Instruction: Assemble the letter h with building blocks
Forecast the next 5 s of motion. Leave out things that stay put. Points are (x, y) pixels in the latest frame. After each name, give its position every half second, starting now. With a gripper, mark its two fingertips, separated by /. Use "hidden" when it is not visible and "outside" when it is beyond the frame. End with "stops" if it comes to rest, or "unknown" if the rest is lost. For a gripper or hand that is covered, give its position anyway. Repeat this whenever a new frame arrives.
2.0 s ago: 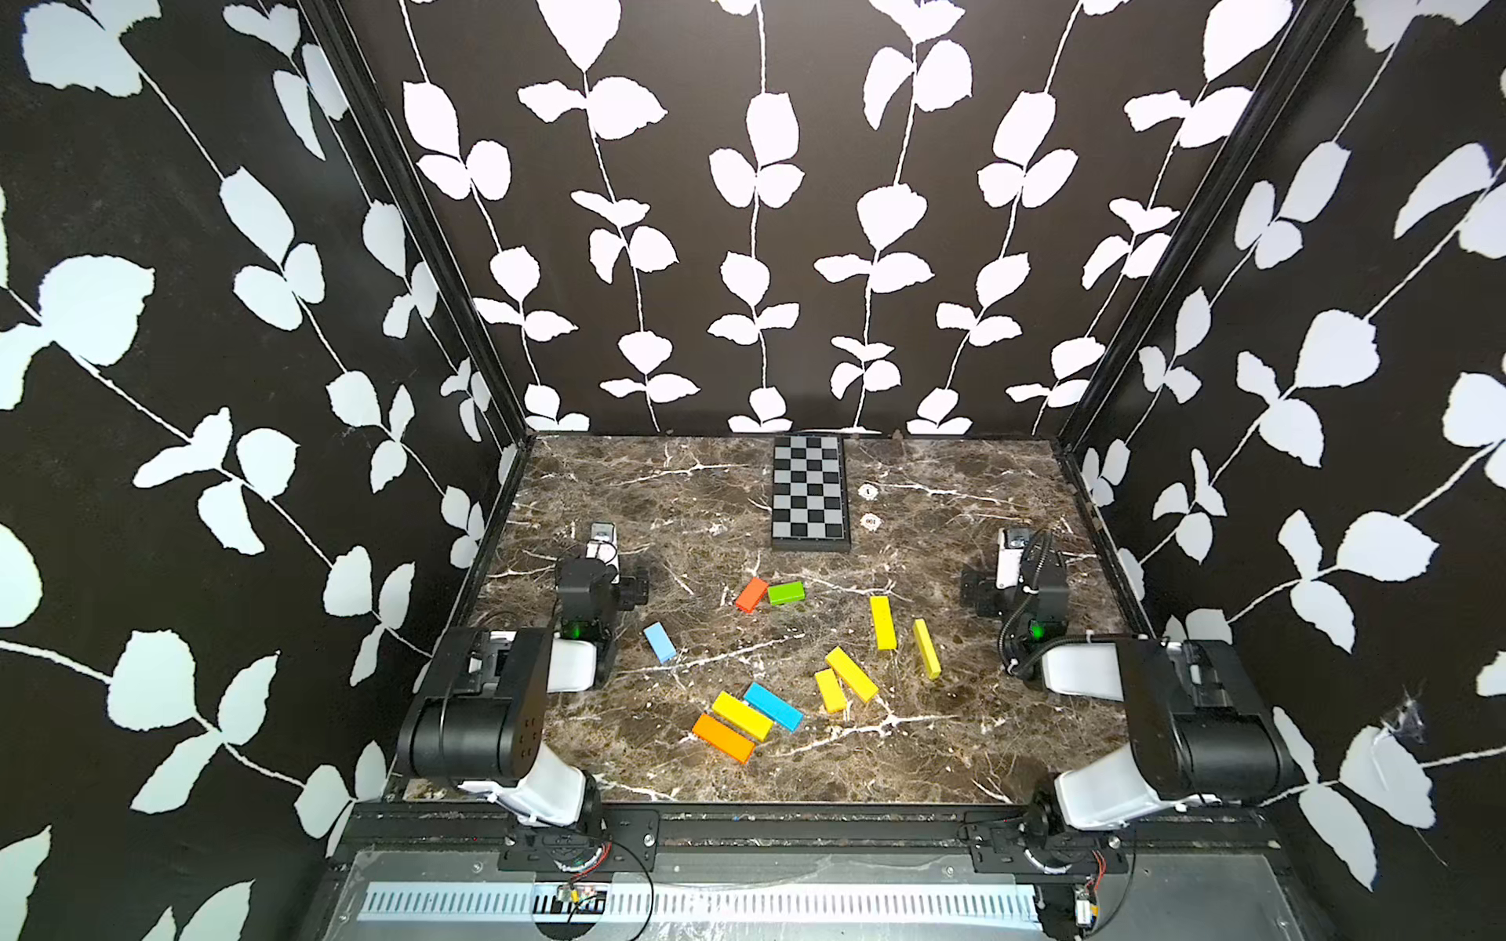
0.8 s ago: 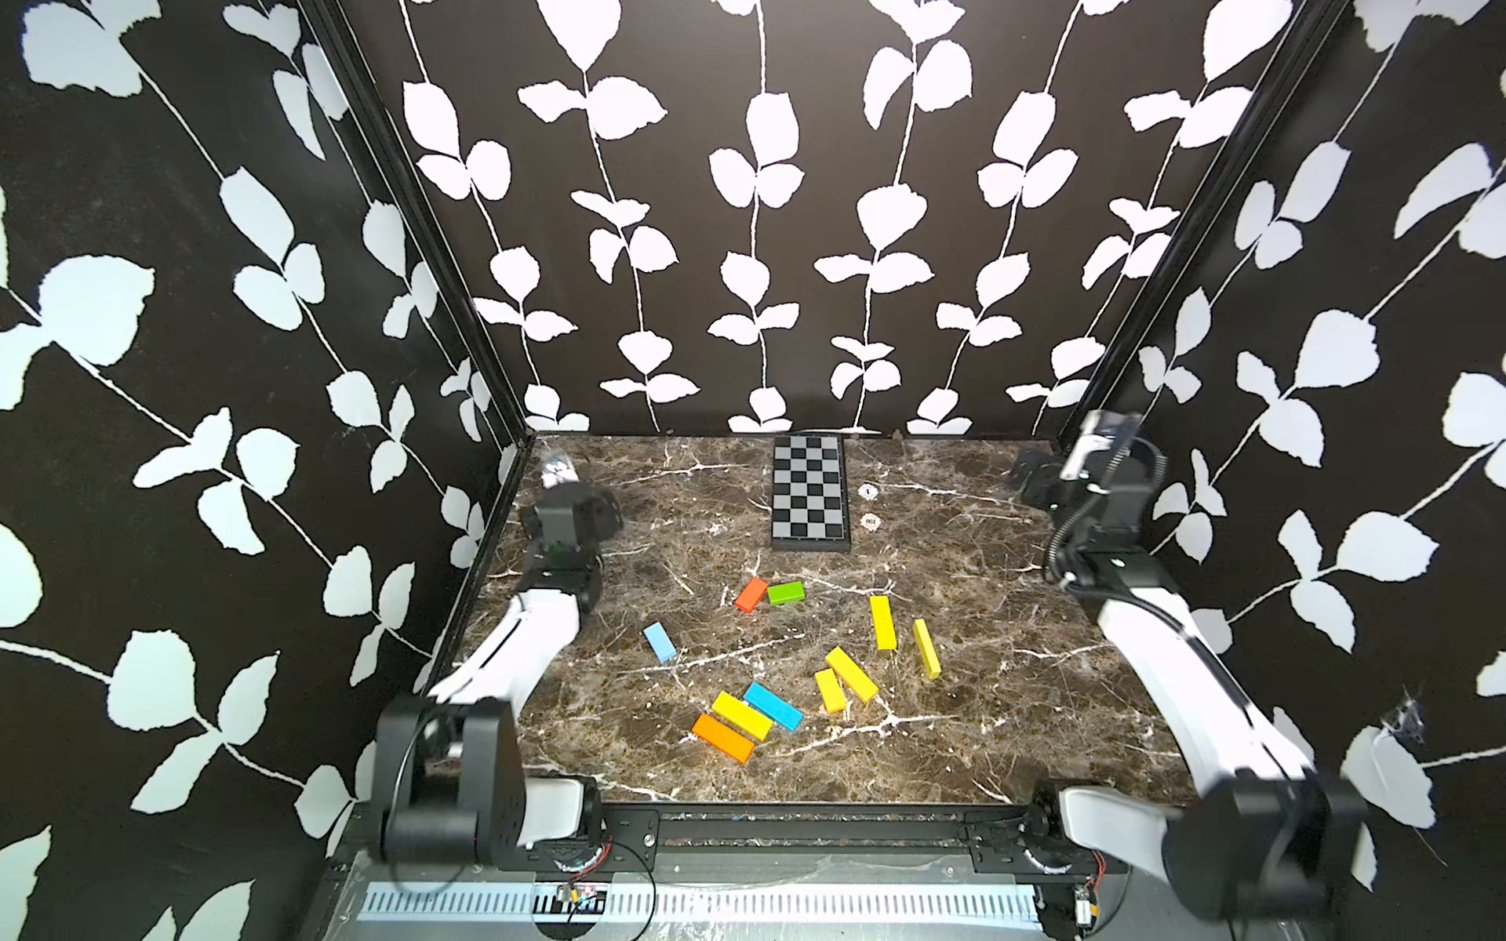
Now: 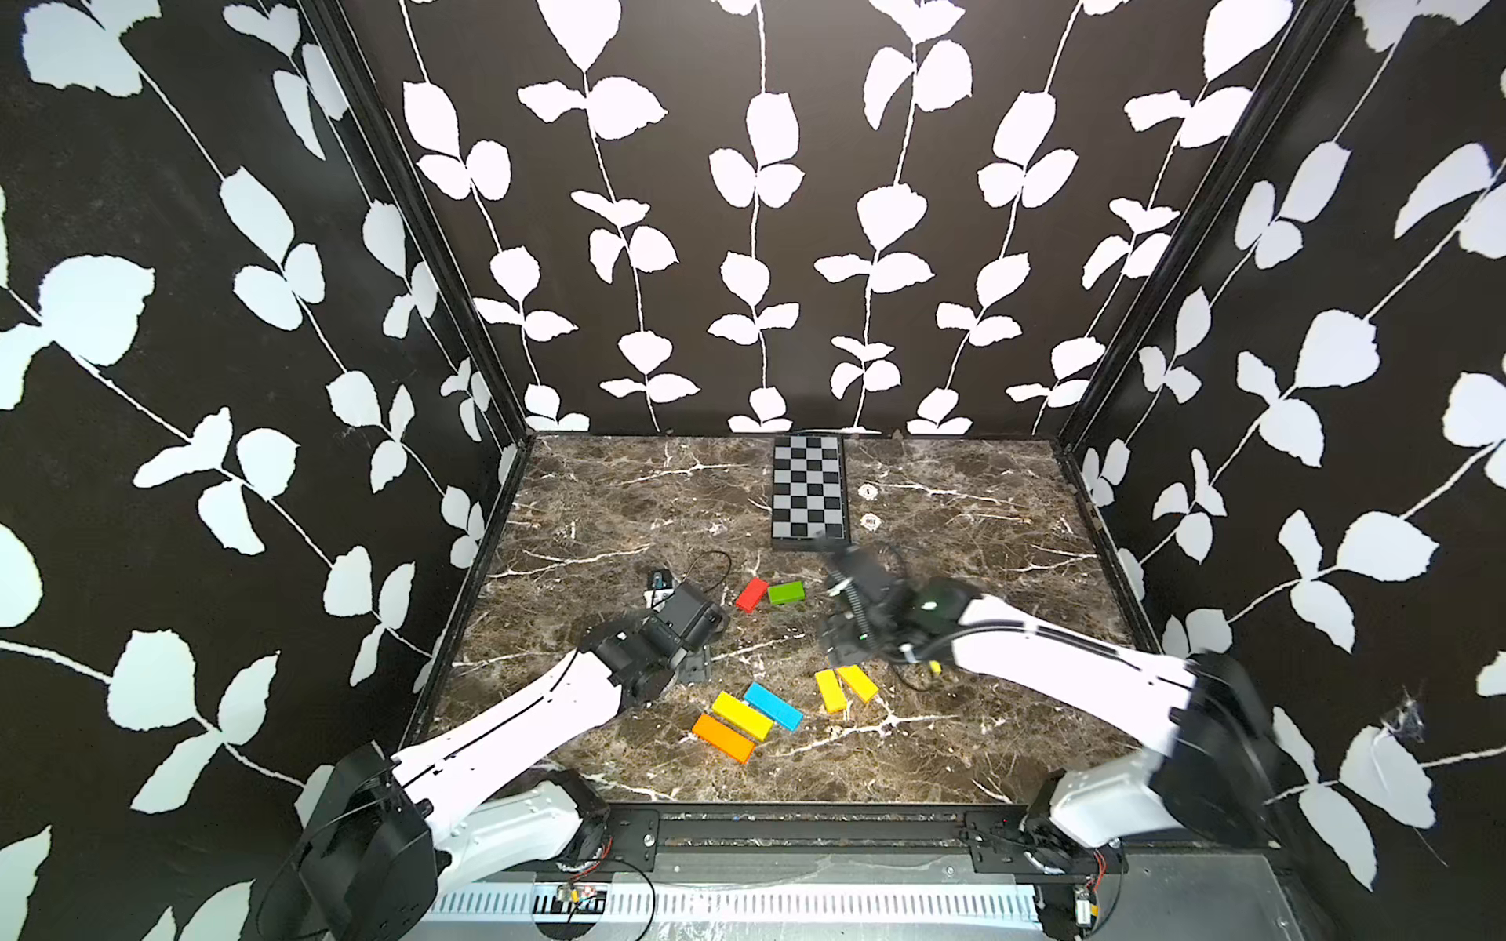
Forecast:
red block: (753, 593) (753, 593) (753, 595) (765, 612) hidden (766, 612) (765, 609) (765, 609) hidden hidden (828, 605)
green block: (786, 593) (786, 593) (786, 593) (807, 605) (819, 633) (793, 642) (793, 642) (793, 642) (793, 642) (804, 648) (817, 649)
long yellow block: hidden hidden (882, 621) (882, 621) (882, 621) (882, 621) hidden (873, 623) (766, 614) (769, 615) (776, 606)
robot's left gripper: (651, 654)/(696, 648) (673, 593)/(701, 587) (741, 579)/(746, 578) (800, 592)/(802, 592) (827, 611)/(843, 608) (699, 626)/(736, 621) (641, 682)/(678, 672) (647, 657)/(677, 649) (622, 655)/(645, 644) (615, 673)/(637, 661) (618, 681)/(639, 669)
robot's right gripper: (823, 637)/(868, 627) (807, 649)/(840, 637) (884, 612)/(915, 616) (890, 619)/(919, 623) (899, 620)/(933, 625) (824, 658)/(866, 646) (853, 621)/(894, 619) (868, 628)/(877, 628) (740, 608)/(753, 605) (750, 622)/(763, 622) (760, 600)/(772, 600)

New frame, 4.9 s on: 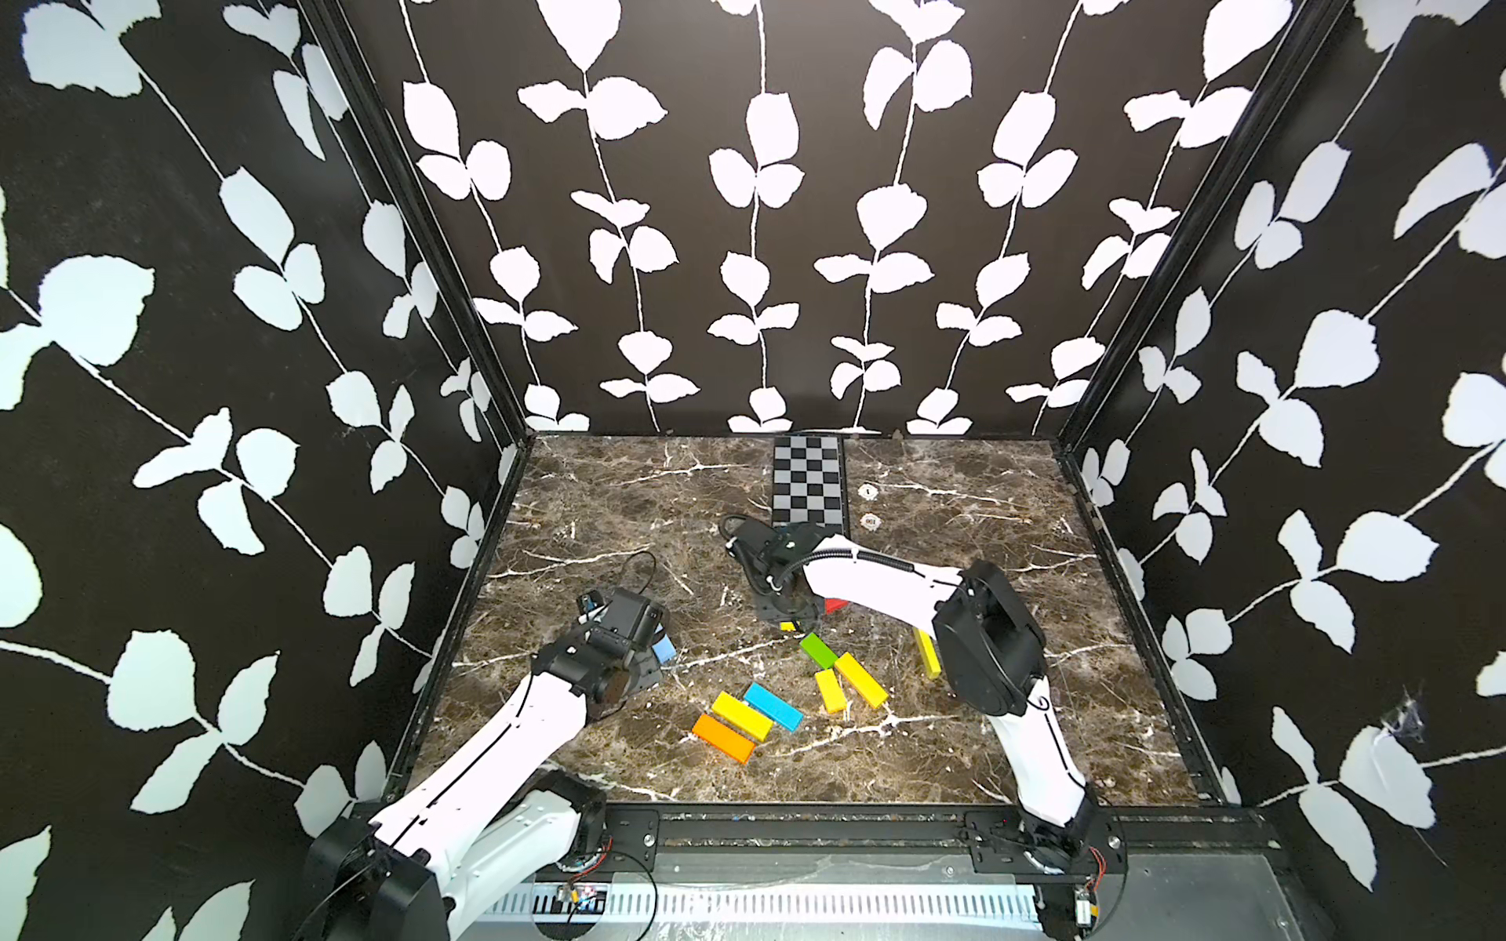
long yellow block: (784, 607) (744, 600) (741, 598) (741, 598) (741, 598) (741, 598) (741, 598) (741, 598) (741, 598) hidden hidden
robot's left gripper: (617, 677)/(639, 666) (624, 696)/(644, 685) (623, 697)/(646, 685) (612, 681)/(656, 661) (633, 647)/(676, 633) (640, 646)/(680, 631) (643, 666)/(679, 651) (654, 670)/(687, 658) (650, 667)/(683, 655) stops
robot's right gripper: (780, 612)/(793, 611) (738, 606)/(750, 605) (729, 607)/(759, 606) (727, 589)/(773, 583) (793, 638)/(839, 630) (816, 618)/(863, 611) (809, 612)/(849, 600) (811, 611)/(842, 601) (790, 617)/(819, 609) (750, 632)/(781, 631) (739, 633)/(770, 633)

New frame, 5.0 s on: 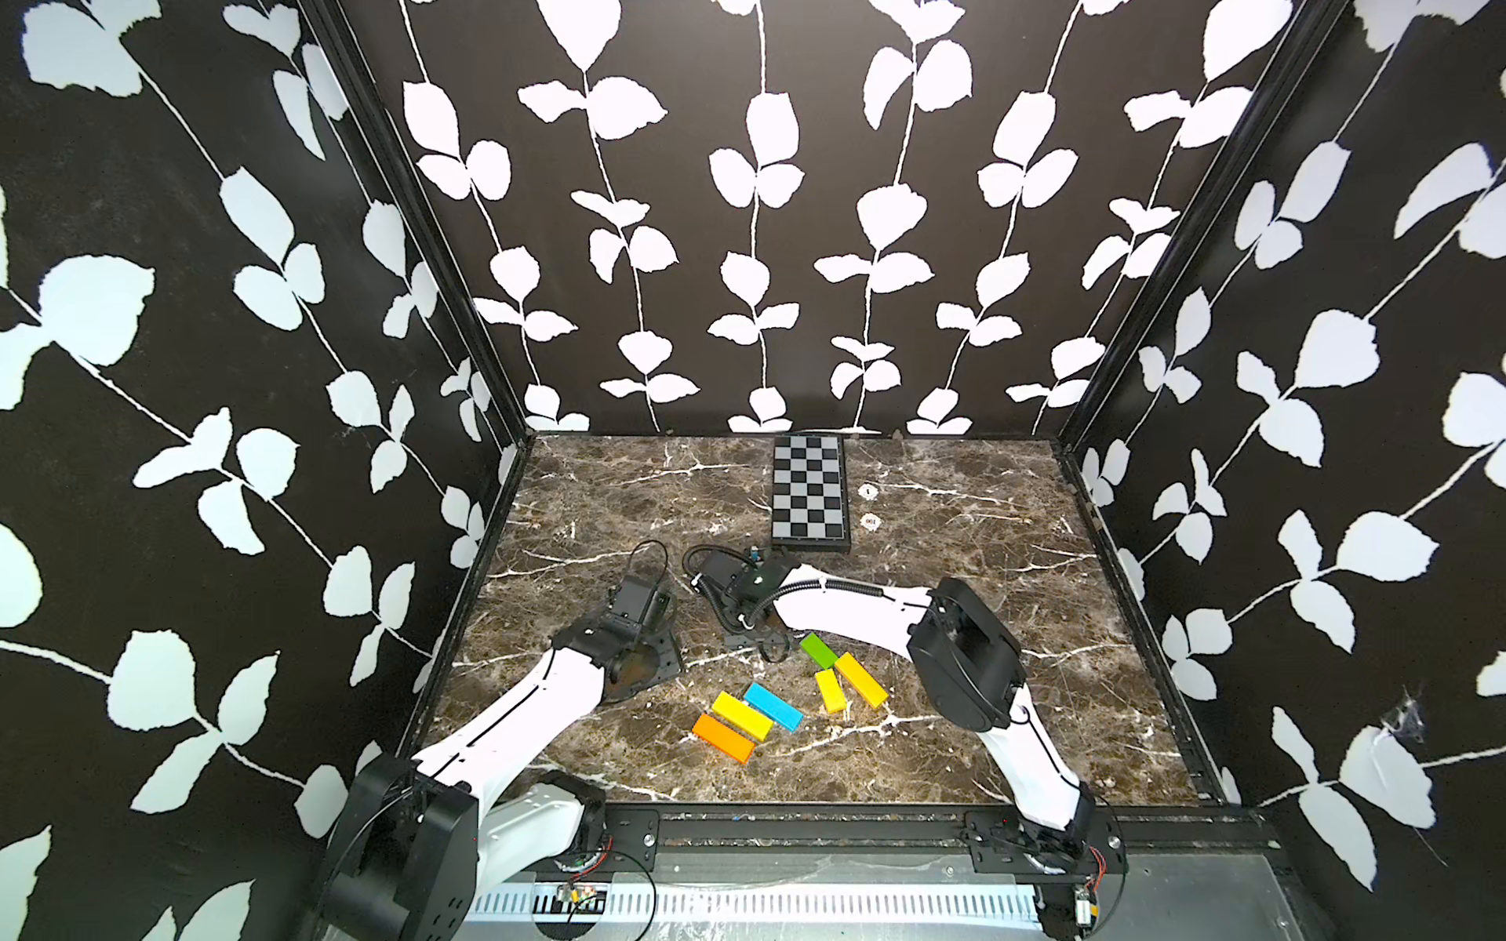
green block: (817, 649) (817, 649) (817, 649) (817, 649) hidden (817, 649) (817, 649) (835, 643) stops
long yellow block: (861, 680) (861, 680) (861, 680) (861, 680) (861, 680) (885, 668) stops
robot's right gripper: (739, 633)/(770, 633) (733, 637)/(770, 638) (733, 636)/(765, 637) (727, 633)/(776, 632) (807, 648)/(853, 643) (885, 683)/(923, 681) (819, 653)/(865, 645) (830, 645)/(868, 640) (814, 620)/(862, 622) (823, 603)/(857, 607) (793, 625)/(817, 626)

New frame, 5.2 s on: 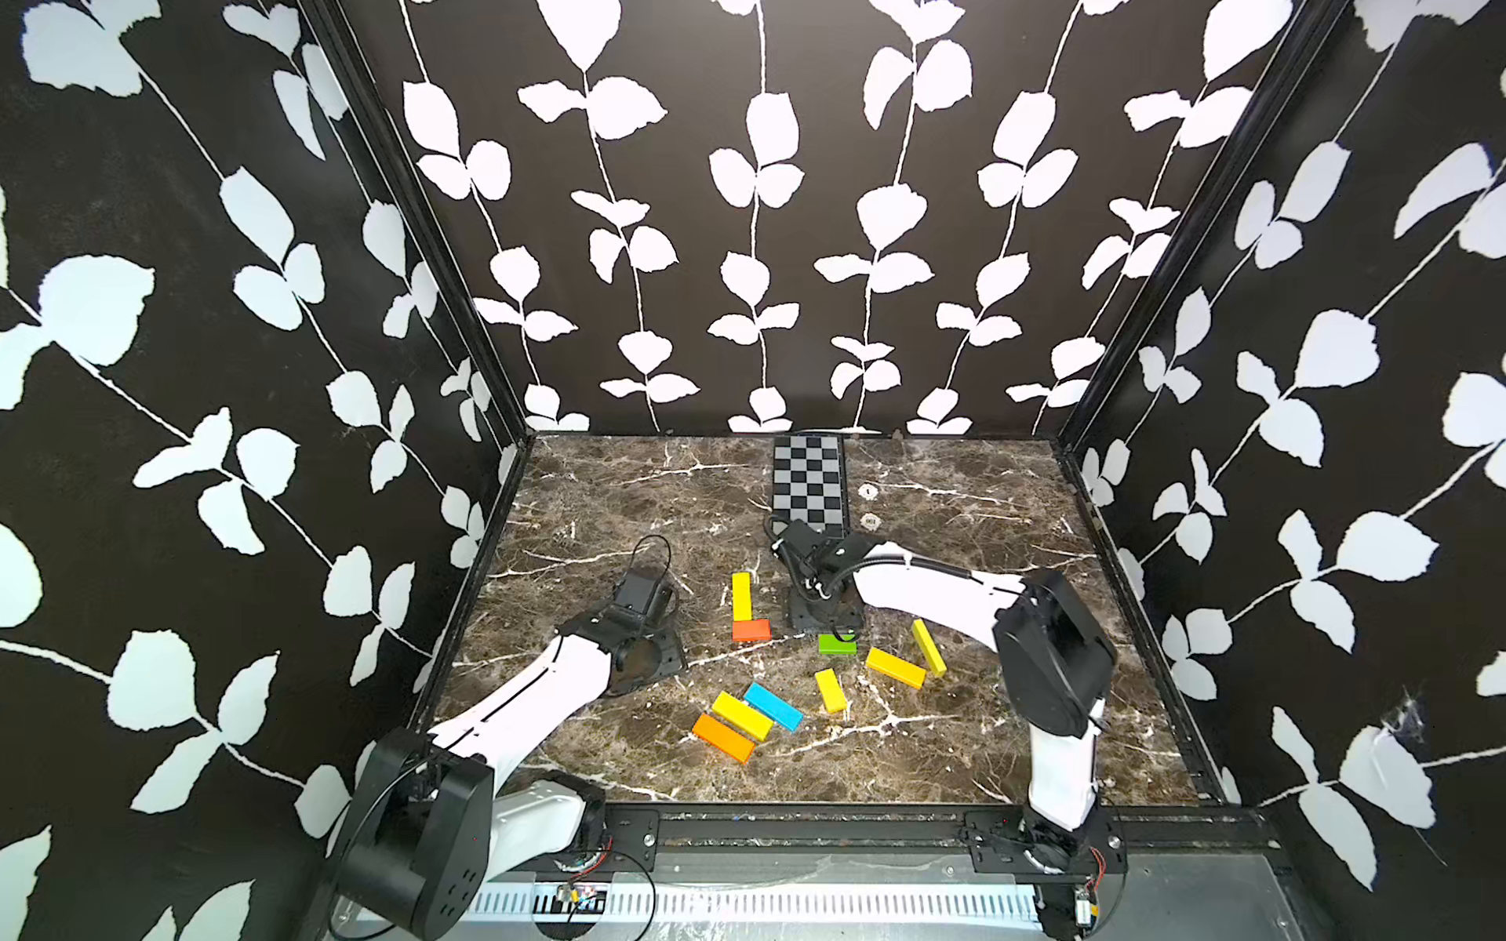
green block: (835, 642) (838, 645) hidden hidden (795, 626) stops
robot's left gripper: (641, 672)/(676, 658) (643, 673)/(677, 659) (645, 675)/(679, 662) (646, 676)/(679, 663) (649, 675)/(682, 663) (652, 675)/(684, 663) (667, 662)/(699, 652) stops
robot's right gripper: (793, 621)/(836, 621) (814, 631)/(858, 629) (818, 649)/(852, 648) (793, 627)/(823, 626) (777, 627)/(816, 626) (785, 605)/(823, 608) (799, 605)/(829, 608) (799, 611)/(826, 614) (796, 610)/(826, 613) (785, 616)/(812, 621) (780, 617)/(807, 623)

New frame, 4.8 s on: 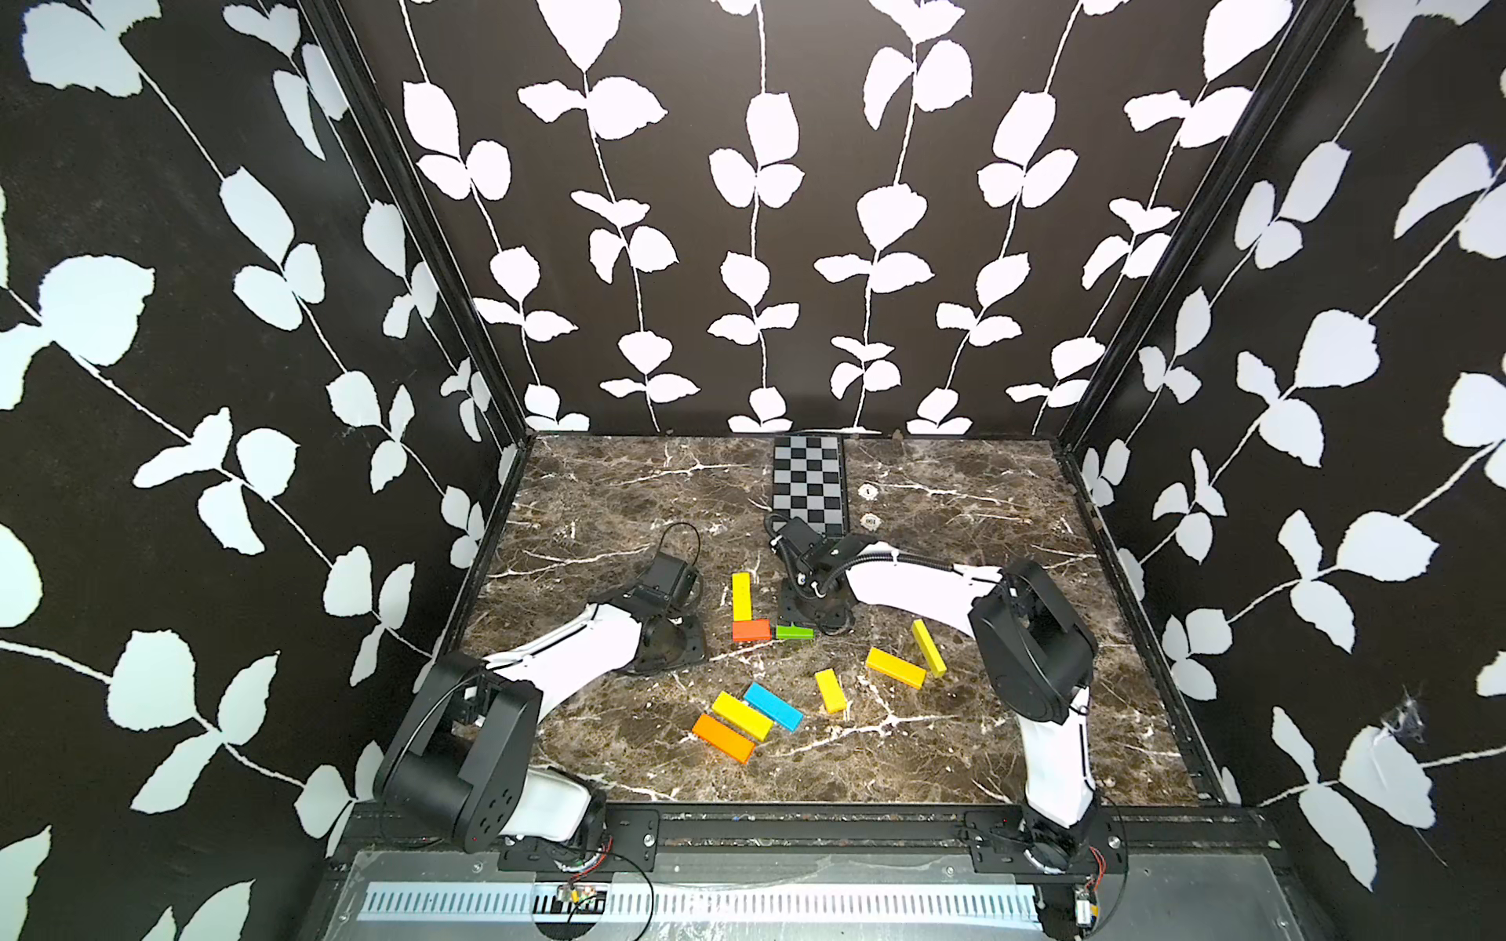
long blue block: (774, 706) (774, 706) (774, 706) (774, 706) (774, 706) (774, 706) (774, 706) (774, 706) (776, 702) (764, 690) (748, 675)
robot's left gripper: (672, 659)/(703, 652) (673, 661)/(704, 654) (675, 661)/(706, 654) (678, 651)/(712, 644) (690, 636)/(726, 630) (695, 635)/(732, 630) (671, 620)/(710, 614) (655, 649)/(692, 642) (650, 663)/(686, 656) stops
robot's right gripper: (782, 618)/(809, 623) (778, 615)/(804, 621) (776, 615)/(801, 621) (777, 612)/(810, 620) (795, 610)/(831, 619) (800, 617)/(835, 625) (776, 665)/(811, 657) (773, 708)/(803, 693) (775, 713)/(791, 704) (756, 693)/(769, 689) (744, 681)/(757, 680)

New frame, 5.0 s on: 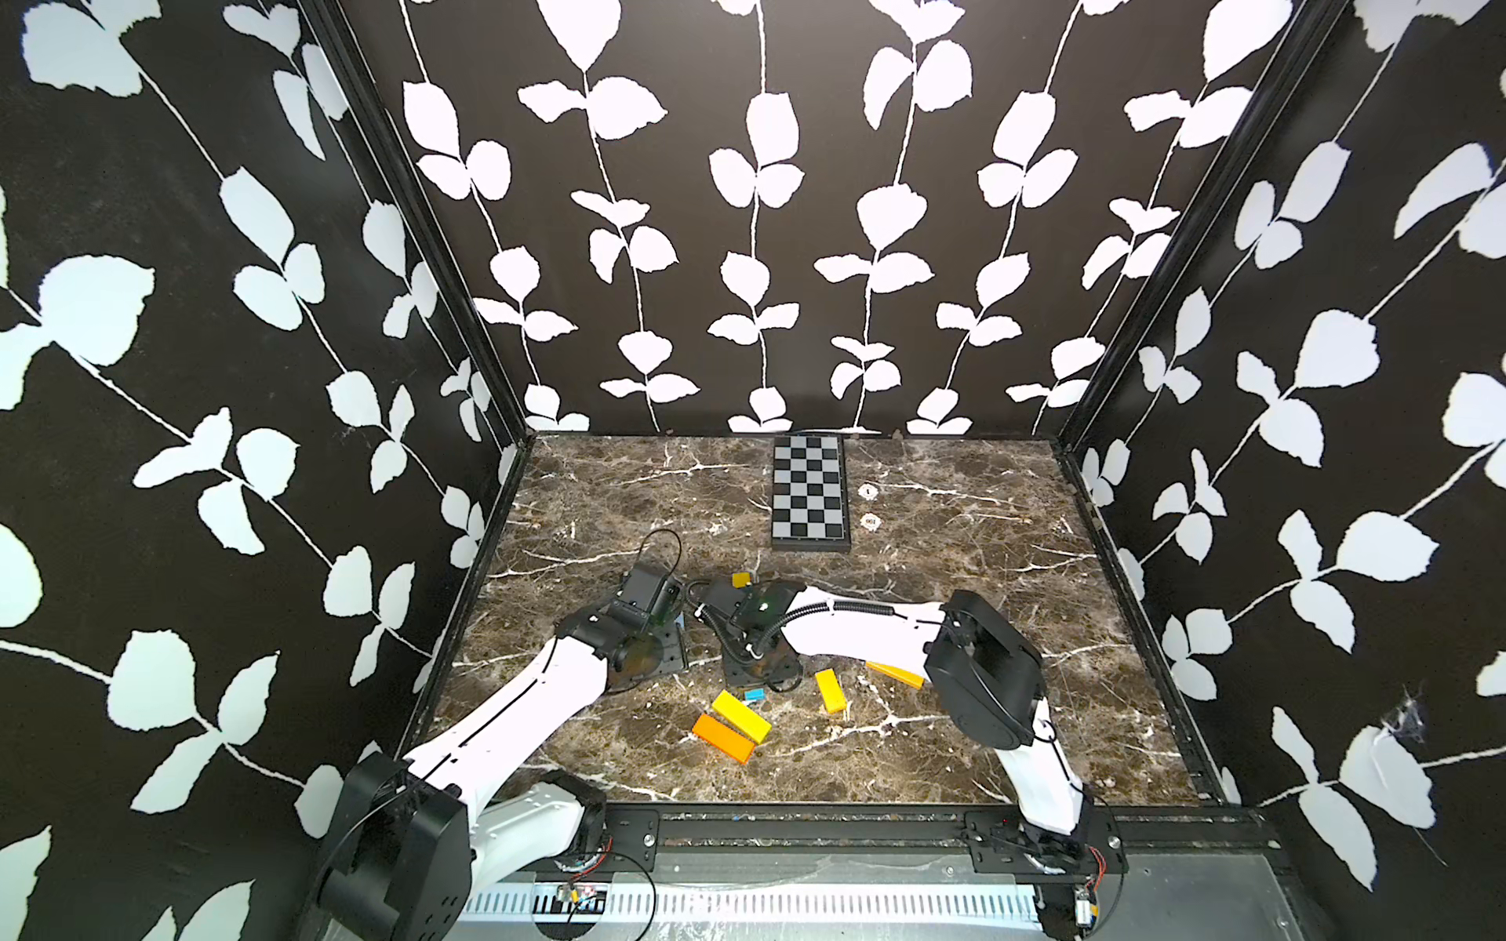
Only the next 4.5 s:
thin yellow block: hidden hidden hidden hidden (927, 647) (929, 649) (931, 632) (826, 687) (838, 694) (838, 710)
short yellow block: (831, 689) (831, 689) (831, 689) (831, 689) (831, 689) (831, 689) (831, 689) (831, 689) (852, 692) (880, 696)
robot's left gripper: (641, 663)/(677, 653) (641, 664)/(678, 654) (641, 664)/(678, 655) (643, 664)/(680, 656) (661, 662)/(703, 655) (696, 671)/(735, 670) (693, 667)/(731, 665) (683, 659)/(720, 655) (681, 676)/(714, 672) (691, 690)/(719, 688)
robot's right gripper: (744, 681)/(757, 680) (734, 678)/(759, 678) (739, 676)/(752, 677) (724, 670)/(761, 672) (797, 611)/(838, 611) (909, 627)/(940, 630) (932, 633)/(937, 633) (824, 671)/(828, 671) (831, 684)/(835, 683) (830, 702)/(834, 701)

